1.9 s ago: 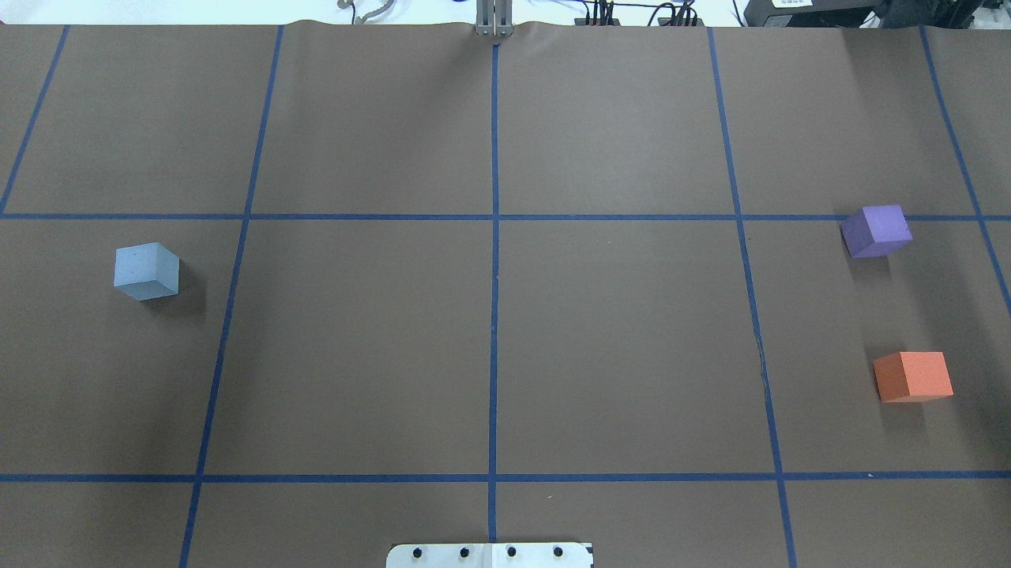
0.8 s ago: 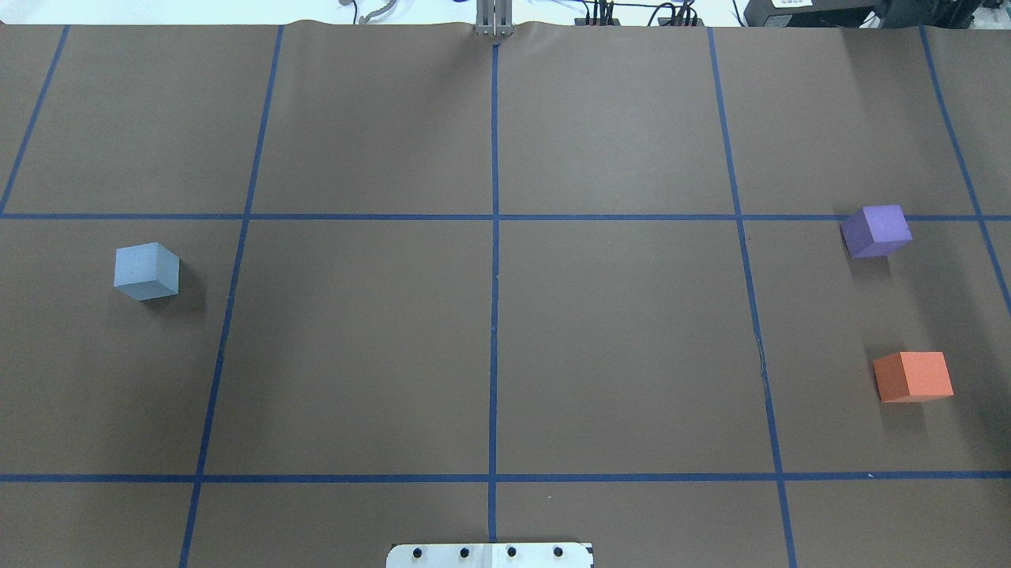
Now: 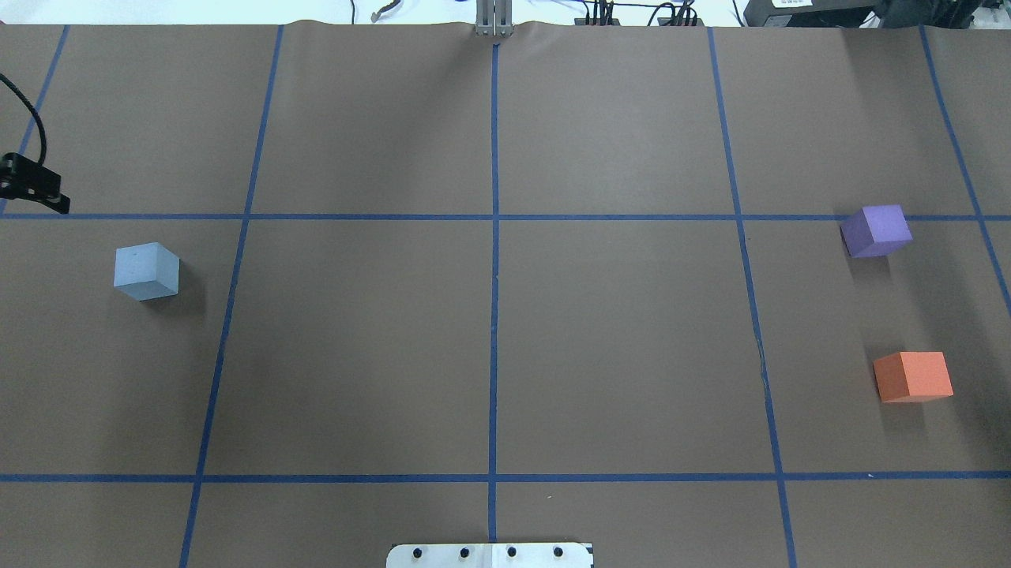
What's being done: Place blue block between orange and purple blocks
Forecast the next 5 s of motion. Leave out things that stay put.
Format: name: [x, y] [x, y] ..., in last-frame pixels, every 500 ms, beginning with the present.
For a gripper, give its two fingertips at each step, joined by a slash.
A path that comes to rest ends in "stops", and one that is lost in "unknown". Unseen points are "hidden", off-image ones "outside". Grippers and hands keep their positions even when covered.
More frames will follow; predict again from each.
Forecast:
light blue block: [147, 271] [147, 271] [147, 271] [147, 271] [147, 268] [155, 246] [282, 234] [408, 233] [485, 247] [493, 265] [498, 275]
robot's left gripper: outside/[66, 208] [84, 254]/[149, 248] [102, 265]/[165, 262] [112, 271]/[172, 268] [125, 274]/[175, 272] [130, 245]/[166, 243] [238, 210]/[275, 209] [411, 232]/[447, 233] [471, 248]/[505, 250] [478, 272]/[511, 275] [469, 264]/[527, 266]
robot's right gripper: outside outside outside outside outside outside outside outside outside [1007, 126]/outside [925, 88]/[988, 106]

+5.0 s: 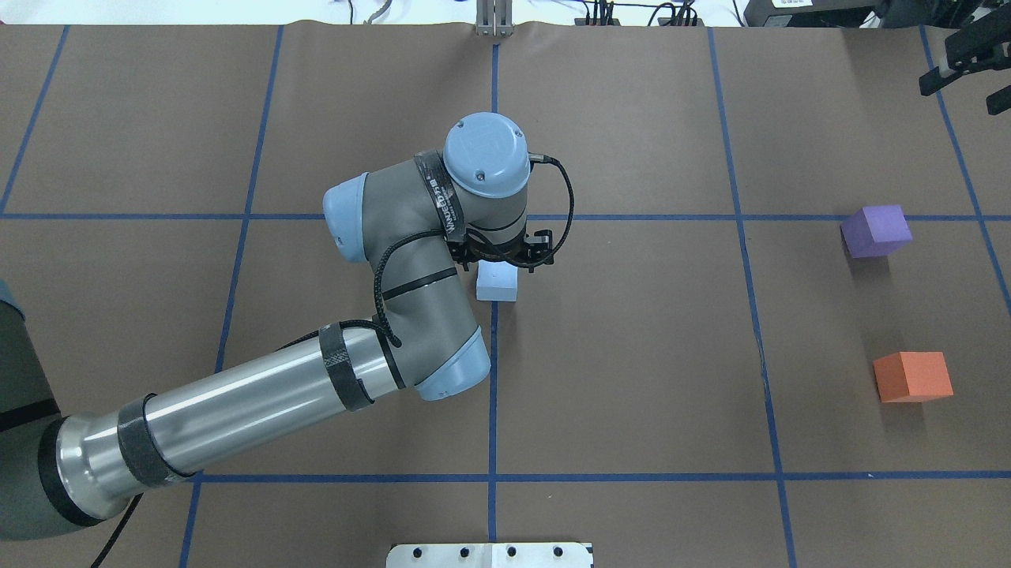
light blue block: [498, 275] [498, 275] [498, 275] [498, 275] [498, 275] [498, 275] [498, 275] [499, 275] [521, 257] [695, 215] [887, 216]
robot's left gripper: [469, 262]/[528, 264] [426, 197]/[490, 195] [258, 180]/[325, 185] [119, 176]/[189, 190] [101, 177]/[171, 191] [100, 177]/[170, 192] [100, 178]/[170, 193] [100, 179]/[170, 193] [100, 178]/[170, 193] [84, 173]/[154, 189] [0, 159]/[69, 182]
robot's right gripper: [922, 87]/[985, 104] [762, 87]/[837, 104] [556, 154]/[634, 166] [463, 210]/[529, 219] [468, 242]/[530, 243] [477, 263]/[535, 261] [473, 274]/[530, 273] [480, 274]/[520, 273] [490, 257]/[528, 258] [660, 204]/[704, 206] [862, 211]/[903, 206]

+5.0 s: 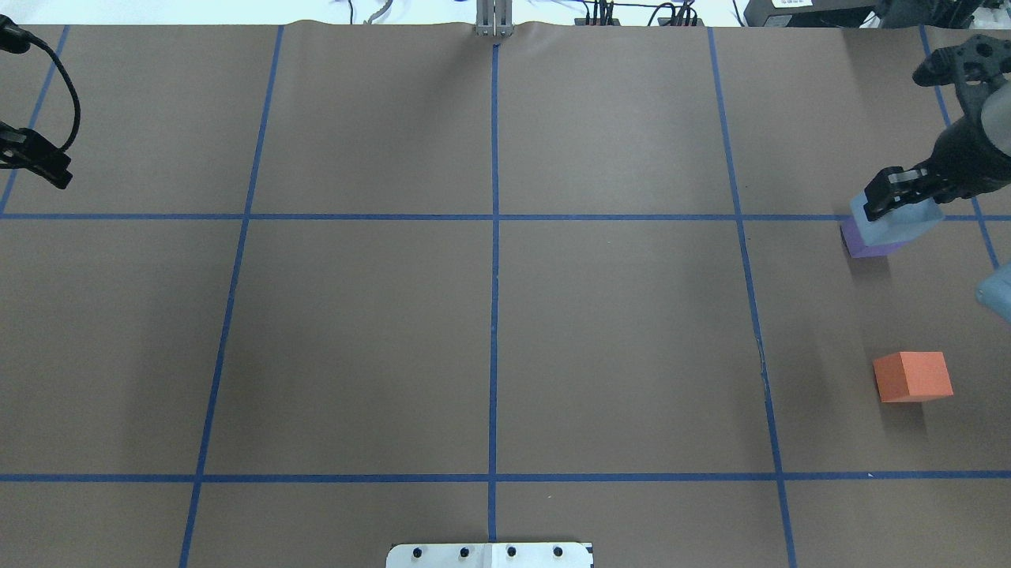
light blue block: [896, 216] [928, 241] [922, 265] [913, 289] [902, 302] [897, 303] stops
robot's left gripper: outside/[66, 182] outside/[38, 182] outside/[38, 183] outside/[39, 183] outside/[40, 182] outside/[40, 183] outside/[40, 184] outside/[41, 183] outside/[35, 176] outside outside
robot's right gripper: [867, 213]/[908, 207] [907, 240]/[944, 235] [906, 261]/[942, 257] [893, 288]/[927, 284] [882, 301]/[916, 298] [876, 302]/[911, 300] [875, 305]/[909, 303] [867, 303]/[921, 299] [886, 260]/[946, 256] [1009, 193]/outside outside

